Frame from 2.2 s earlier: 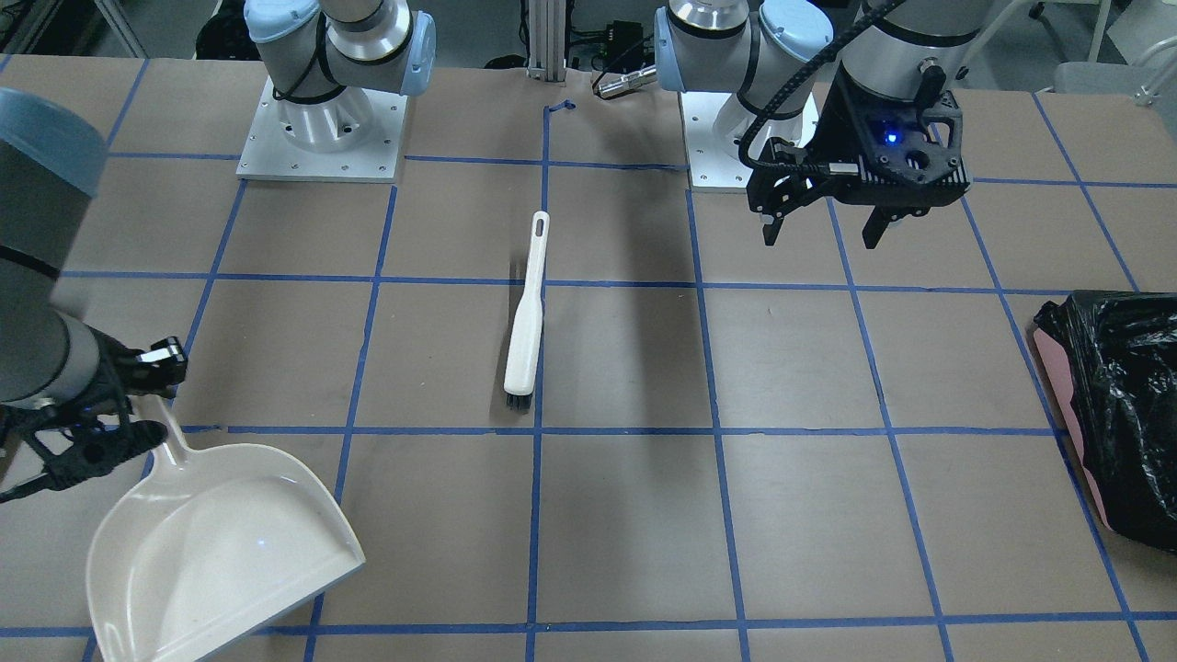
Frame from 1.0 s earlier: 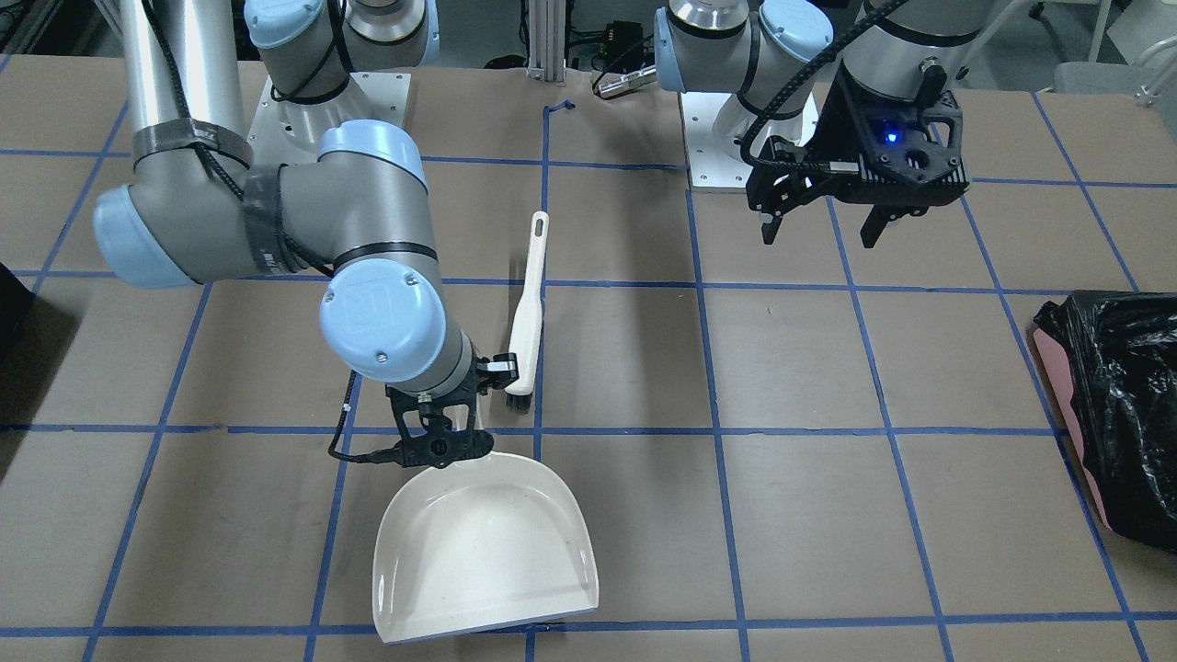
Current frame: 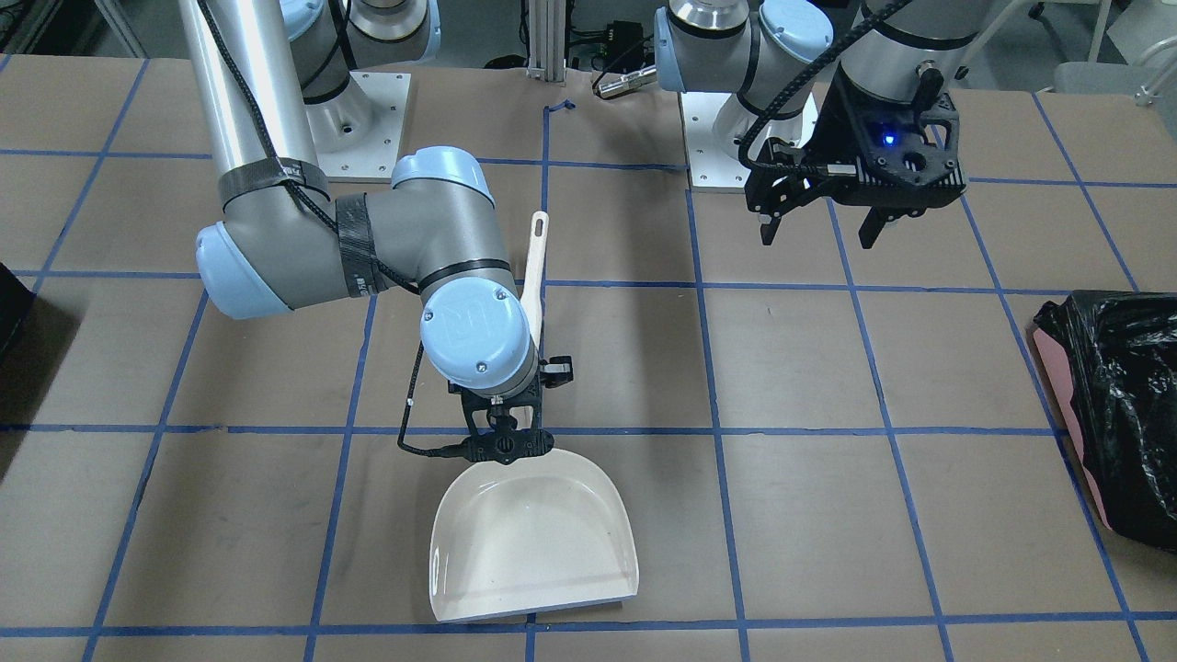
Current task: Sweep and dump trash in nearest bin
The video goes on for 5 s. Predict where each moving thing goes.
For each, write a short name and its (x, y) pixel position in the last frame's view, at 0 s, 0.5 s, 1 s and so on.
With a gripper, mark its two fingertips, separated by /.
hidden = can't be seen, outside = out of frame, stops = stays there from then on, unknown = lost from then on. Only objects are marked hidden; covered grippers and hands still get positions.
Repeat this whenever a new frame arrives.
robot's right gripper: (534, 381)/(509, 383) (532, 388)/(508, 390) (531, 389)/(507, 391) (532, 392)/(507, 394) (554, 400)/(487, 401) (543, 359)/(465, 360) (476, 225)/(386, 226) (439, 189)/(345, 189) (312, 215)/(205, 220) (293, 229)/(188, 223) (291, 229)/(187, 223)

